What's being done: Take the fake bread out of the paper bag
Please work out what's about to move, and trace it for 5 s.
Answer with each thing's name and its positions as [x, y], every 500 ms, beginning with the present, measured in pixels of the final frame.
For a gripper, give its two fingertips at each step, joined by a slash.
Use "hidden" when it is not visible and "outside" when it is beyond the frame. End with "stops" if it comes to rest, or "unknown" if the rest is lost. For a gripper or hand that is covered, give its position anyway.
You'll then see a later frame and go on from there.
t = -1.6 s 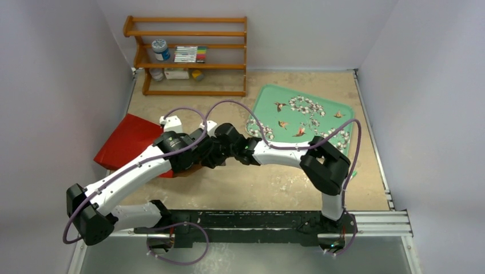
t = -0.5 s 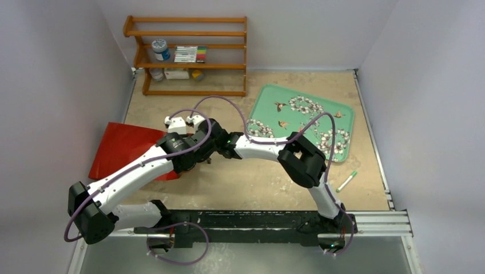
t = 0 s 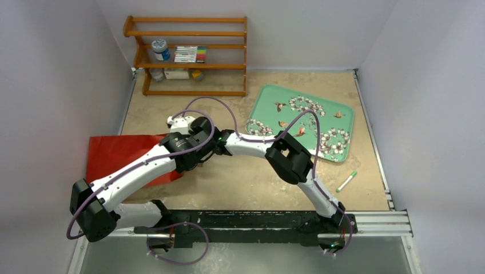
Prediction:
red paper bag: [136, 160] [147, 158] [158, 156] [160, 157] [164, 157] [167, 157] [166, 156] [166, 155] [166, 151] stops
black-tipped metal tongs: [187, 153] [204, 151] [222, 150] [238, 149] [239, 152] [232, 156] [226, 155] [220, 153] [218, 155] [218, 159] [215, 167]
robot's left gripper: [172, 160]/[173, 160] [174, 155]/[175, 155] [197, 144]/[198, 144] [202, 143]/[202, 143] [203, 147]/[214, 146] [184, 136]/[198, 128] [157, 157]/[167, 143] [155, 178]/[162, 162] [158, 184]/[165, 169] [156, 158]/[159, 153] [159, 137]/[162, 132]
robot's right gripper: [184, 157]/[185, 156] [194, 160]/[194, 160] [220, 151]/[220, 151] [241, 151]/[241, 151] [239, 154]/[239, 154] [231, 157]/[231, 157] [225, 158]/[225, 158] [216, 154]/[216, 154] [216, 155]/[217, 155] [217, 158]/[217, 158] [213, 171]/[213, 171]

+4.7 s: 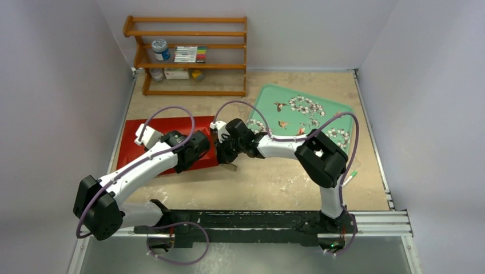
red paper bag: [167, 145] [163, 150] [160, 155] [157, 160] [155, 162] [155, 161] [156, 157] [156, 155] [154, 153] [152, 151] [151, 150]
black-tipped metal tongs: [217, 160] [213, 170] [210, 179] [206, 189] [200, 187] [200, 187] [199, 180] [198, 176] [196, 165] [195, 154] [190, 149]
robot's left gripper: [157, 146]/[159, 142] [154, 138]/[157, 133] [126, 140]/[128, 131] [111, 152]/[110, 143] [103, 154]/[103, 145] [105, 149]/[107, 141] stops
robot's right gripper: [217, 162]/[217, 162] [213, 178]/[213, 178] [212, 181]/[212, 181] [201, 195]/[201, 195] [196, 185]/[196, 185] [198, 188]/[201, 186] [198, 177]/[203, 175] [196, 178]/[201, 177] [194, 162]/[199, 161] [193, 158]/[198, 158] [184, 153]/[189, 153]

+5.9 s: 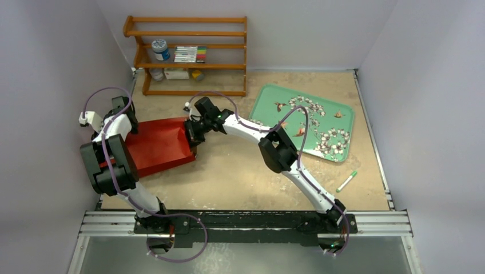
black-tipped metal tongs: [183, 142] [204, 147] [219, 156] [210, 148] [202, 153] [201, 153] [202, 153] [202, 153] [202, 155] [195, 161] [187, 164]
robot's left gripper: [104, 150]/[106, 143] [105, 150]/[107, 143] [105, 149]/[107, 143] [106, 148]/[108, 142] [107, 148]/[109, 141] [107, 148]/[109, 141] [105, 148]/[108, 142] [103, 148]/[105, 142] [100, 149]/[102, 140] [99, 170]/[99, 160] [108, 187]/[108, 176]
robot's right gripper: [180, 151]/[180, 151] [202, 154]/[203, 154] [223, 164]/[223, 164] [210, 151]/[210, 151] [198, 155]/[202, 154] [204, 150]/[213, 145] [206, 158]/[215, 151] [205, 157]/[209, 154] [209, 161]/[211, 160] [199, 167]/[200, 164] [184, 178]/[185, 175]

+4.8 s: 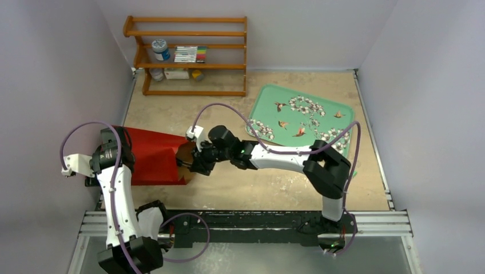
red paper bag: [148, 156] [146, 155] [144, 153] [148, 139] [149, 141] [148, 144] [144, 149] [141, 152] [140, 152] [143, 150] [152, 147]
black-tipped metal tongs: [189, 166] [182, 161] [175, 156] [186, 136] [187, 139] [187, 143] [181, 146] [177, 148] [177, 147] [175, 150] [170, 159]
robot's left gripper: [107, 184]/[107, 173] [108, 190]/[109, 179] [101, 188]/[101, 176] [102, 189]/[102, 177] [109, 183]/[111, 172] [114, 191]/[116, 180] [116, 194]/[115, 182] [121, 203]/[119, 191] [111, 203]/[111, 192] [106, 195]/[105, 183] [109, 179]/[111, 168]
robot's right gripper: [190, 170]/[191, 168] [168, 178]/[170, 176] [176, 163]/[178, 161] [185, 132]/[188, 130] [189, 144]/[191, 142] [187, 149]/[189, 146] [179, 157]/[181, 155] [179, 160]/[180, 158] [180, 160]/[181, 157] [182, 157]/[183, 155] [172, 176]/[173, 173]

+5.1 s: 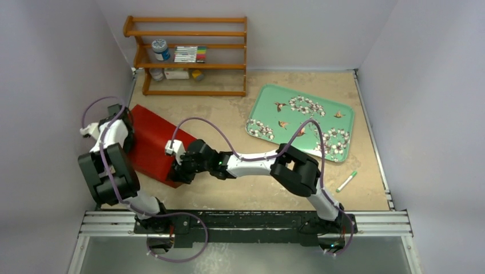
red paper bag: [155, 146] [169, 139] [173, 141] [175, 141] [177, 140] [179, 140] [179, 138] stops
black-tipped metal tongs: [168, 161] [177, 160] [185, 164] [188, 167] [190, 167] [193, 167] [197, 167] [202, 166] [211, 165] [222, 163] [230, 161]
robot's left gripper: [119, 164]/[124, 154] [131, 148]/[138, 139] [132, 148]/[139, 139] [134, 148]/[141, 139] [136, 148]/[143, 139] [137, 149]/[143, 140] [137, 148]/[144, 139] [130, 139]/[138, 125] [126, 131]/[133, 115] [138, 130]/[148, 118] [135, 140]/[145, 128]
robot's right gripper: [172, 181]/[173, 178] [180, 171]/[183, 168] [187, 174]/[189, 172] [189, 179]/[193, 176] [195, 184]/[200, 180] [199, 185]/[206, 181] [202, 183]/[208, 179] [207, 181]/[210, 179] [221, 181]/[224, 178] [239, 186]/[242, 183] [245, 186]/[249, 184]

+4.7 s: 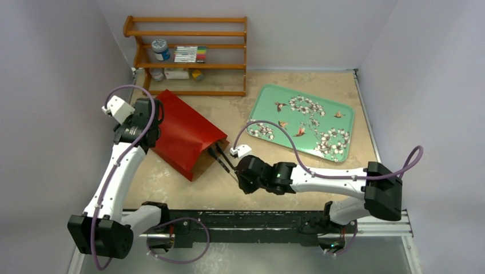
red paper bag: [179, 135] [179, 135] [179, 135] [179, 135] [179, 134] [180, 133] [182, 131] [187, 128] [193, 124] stops
black-tipped metal tongs: [225, 163] [233, 160] [236, 151] [229, 135] [228, 122] [240, 111] [249, 103] [249, 113] [249, 123] [250, 130] [252, 136]
robot's left gripper: [137, 135]/[147, 122] [132, 140]/[142, 127] [129, 145]/[139, 133] [127, 153]/[138, 140] [124, 155]/[134, 142] [132, 155]/[145, 145] [146, 143]/[157, 137] [150, 136]/[166, 130] stops
robot's right gripper: [240, 185]/[244, 183] [247, 187]/[251, 184] [251, 180]/[255, 178] [245, 164]/[249, 162] [238, 144]/[242, 142] [249, 135]/[254, 133] [257, 130]/[262, 128] [258, 132]/[263, 131] [255, 145]/[260, 144] [255, 159]/[260, 158] [251, 159]/[259, 158]

